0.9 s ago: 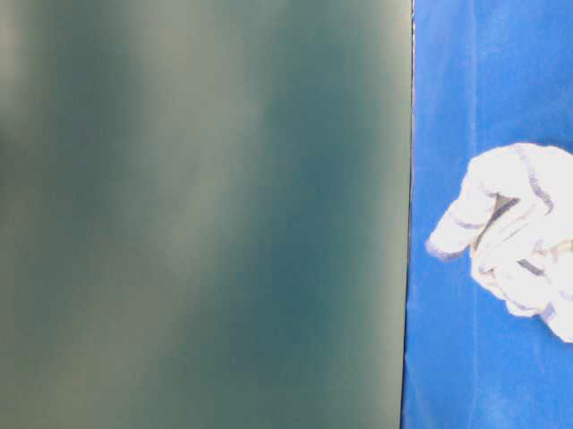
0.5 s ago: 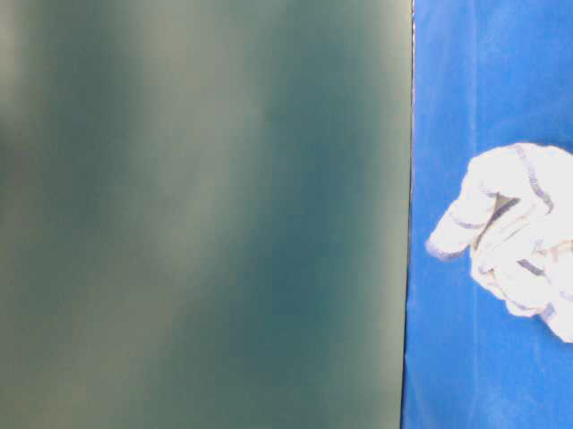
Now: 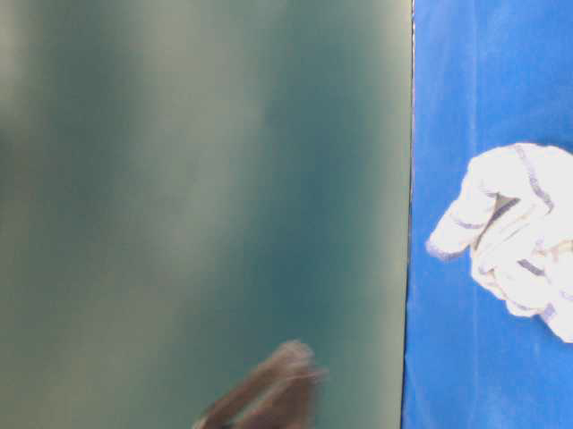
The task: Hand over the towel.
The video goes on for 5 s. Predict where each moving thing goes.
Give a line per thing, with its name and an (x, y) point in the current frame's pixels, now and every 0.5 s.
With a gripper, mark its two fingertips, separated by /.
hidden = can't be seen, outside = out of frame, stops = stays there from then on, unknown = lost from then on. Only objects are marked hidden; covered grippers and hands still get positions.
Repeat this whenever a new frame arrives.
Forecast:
white towel with blue stripes: (519, 232) (521, 224) (473, 223) (308, 226) (147, 233) (137, 237) (140, 260) (142, 297) (143, 335) (146, 328) (149, 308)
left gripper: (324, 372)/(303, 347) (571, 278)/(537, 280) (473, 266)/(456, 264) (252, 276)/(245, 273) (48, 292)/(42, 290) (32, 291)/(26, 290) (40, 292)/(34, 290) (47, 292)/(40, 290) (54, 293)/(47, 290) (45, 296)/(63, 313) (36, 309)/(71, 338)
right gripper: outside outside outside outside outside (125, 34)/(141, 29) (137, 107)/(148, 99) (157, 228)/(159, 215) (176, 348)/(170, 330) (178, 336)/(173, 322) (182, 313)/(177, 303)

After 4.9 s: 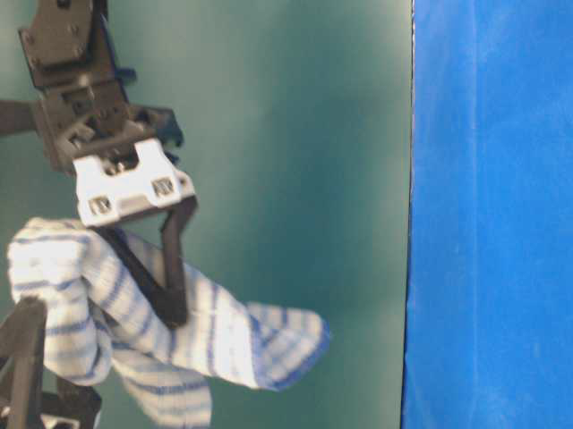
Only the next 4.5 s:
white towel with blue stripes: (148, 322) (154, 246) (160, 171) (411, 207) (507, 222) (518, 241) (530, 269) (540, 290) stops
left gripper: (38, 298)/(76, 331) (31, 354)/(48, 371) (25, 410)/(20, 412) (25, 420)/(17, 420) (32, 420)/(24, 420) (37, 420)/(29, 421) (39, 421)/(31, 422) (44, 422)/(36, 423) (55, 425)/(47, 426) outside
right gripper: (180, 326)/(176, 315) (189, 256)/(185, 247) (199, 185)/(195, 178) (454, 199)/(446, 197) (556, 206)/(540, 214) (466, 186)/(453, 193) (312, 152)/(310, 150) (187, 124)/(195, 116) (172, 118)/(182, 111) outside

